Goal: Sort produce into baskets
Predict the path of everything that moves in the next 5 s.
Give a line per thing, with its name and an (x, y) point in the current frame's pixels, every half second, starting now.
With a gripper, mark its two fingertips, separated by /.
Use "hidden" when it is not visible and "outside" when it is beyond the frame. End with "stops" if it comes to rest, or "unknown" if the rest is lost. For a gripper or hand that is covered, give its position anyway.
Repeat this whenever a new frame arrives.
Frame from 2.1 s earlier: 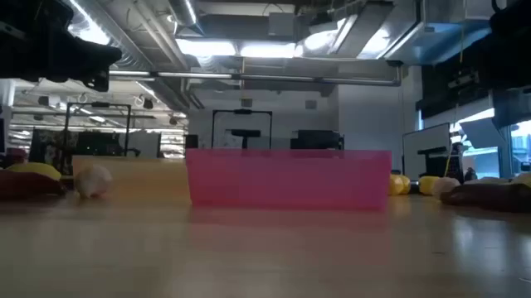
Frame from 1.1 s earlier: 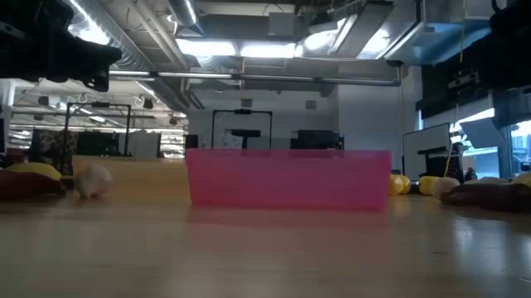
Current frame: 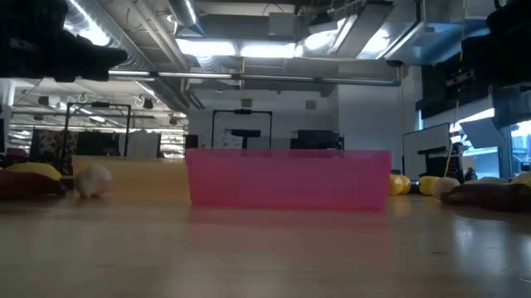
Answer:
robot's left gripper: (124, 56)/(123, 56) (126, 38)/(126, 38) (133, 28)/(133, 28) (136, 35)/(135, 30) (142, 39)/(137, 23) (146, 71)/(144, 59) (142, 108)/(143, 95) (132, 112)/(137, 98) (105, 157)/(114, 157) (92, 178)/(97, 183) (103, 171)/(104, 172)
robot's right gripper: (462, 48)/(461, 48) (409, 89)/(409, 89) (409, 88)/(409, 88) (409, 90)/(409, 90) (410, 68)/(410, 68) (410, 65)/(410, 65) (411, 61)/(411, 62) (411, 58)/(411, 58) (410, 66)/(410, 66) stops

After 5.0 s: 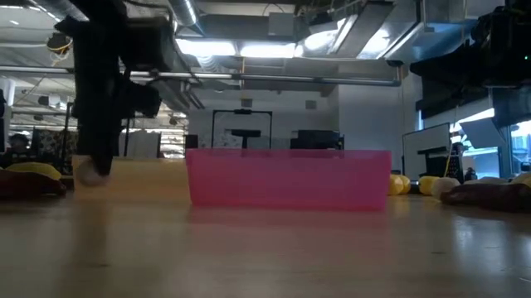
white garlic bulb: (93, 172) (136, 116) (153, 109) (149, 129) (147, 151) hidden hidden hidden hidden hidden hidden
robot's left gripper: (103, 171)/(104, 172) (144, 113)/(147, 112) (159, 101)/(166, 103) (149, 125)/(156, 129) (147, 144)/(155, 151) (151, 139)/(160, 147) (174, 84)/(184, 84) (178, 66)/(187, 65) stops
robot's right gripper: (410, 69)/(410, 69) (410, 69)/(410, 69) (410, 69)/(410, 70) (409, 76)/(409, 76) (409, 77)/(409, 77) (410, 75)/(410, 75) (406, 60)/(406, 61) (380, 73)/(380, 73) (382, 127)/(382, 124) (403, 165)/(394, 157) (386, 169)/(376, 161)

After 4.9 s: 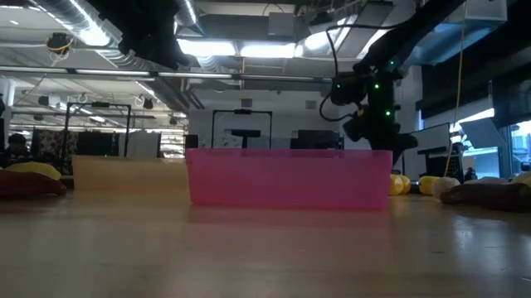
yellow lemon: (391, 185) (391, 185) (395, 185) (393, 184) (377, 159) (341, 134) (328, 147) hidden hidden hidden hidden
robot's right gripper: (388, 169)/(378, 161) (390, 180)/(379, 172) (396, 189)/(385, 181) (391, 187)/(385, 182) (376, 158)/(373, 153) (333, 125)/(335, 124) (323, 143)/(327, 145) (325, 163)/(329, 165) (331, 143)/(338, 144) (377, 149)/(385, 143) (389, 166)/(399, 160)

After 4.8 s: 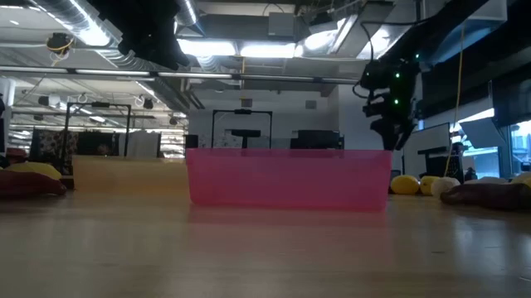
yellow lemon: (405, 185) (405, 185) (402, 185) (399, 185) (365, 158) (314, 137) hidden hidden hidden hidden hidden
robot's right gripper: (388, 155)/(398, 150) (399, 178)/(410, 170) (400, 181)/(406, 177) (396, 180)/(400, 178) (362, 151)/(366, 149) (317, 133)/(320, 133) (310, 153)/(314, 153) (315, 171)/(318, 170) (321, 175)/(324, 174) (315, 164)/(321, 163) (340, 125)/(346, 121)

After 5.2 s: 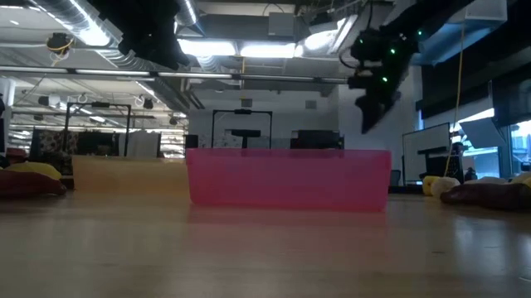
yellow lemon: (435, 185) (435, 185) (435, 185) (435, 185) (433, 186) (430, 186) (427, 186) (427, 186) (418, 186) (404, 186) (396, 186)
robot's left gripper: (178, 67)/(187, 64) (178, 67)/(187, 63) (179, 65)/(189, 62) (179, 65)/(189, 62) (179, 65)/(188, 62) (179, 65)/(189, 62) (179, 65)/(188, 62) (180, 67)/(189, 63) (183, 75)/(192, 73) stops
robot's right gripper: (365, 132)/(372, 128) (401, 159)/(412, 155) (414, 177)/(424, 170) (424, 182)/(433, 174) (419, 185)/(427, 179) (392, 166)/(399, 161) (399, 169)/(407, 160) (417, 178)/(426, 167) (419, 189)/(427, 179) (398, 184)/(405, 177) (388, 180)/(394, 173)

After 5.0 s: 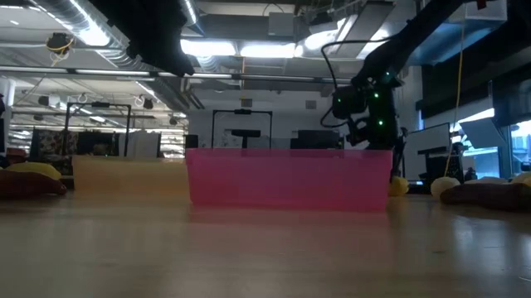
yellow lemon: (396, 186) (397, 186) (375, 171) (347, 151) (319, 132) (314, 153) hidden hidden hidden hidden hidden
robot's right gripper: (388, 180)/(394, 173) (390, 182)/(398, 176) (385, 191)/(393, 188) (370, 160)/(375, 159) (316, 135)/(321, 135) (311, 159)/(317, 157) (312, 163)/(321, 160) (320, 144)/(328, 143) (366, 102)/(371, 106) (414, 122)/(419, 125) (458, 167)/(465, 165)

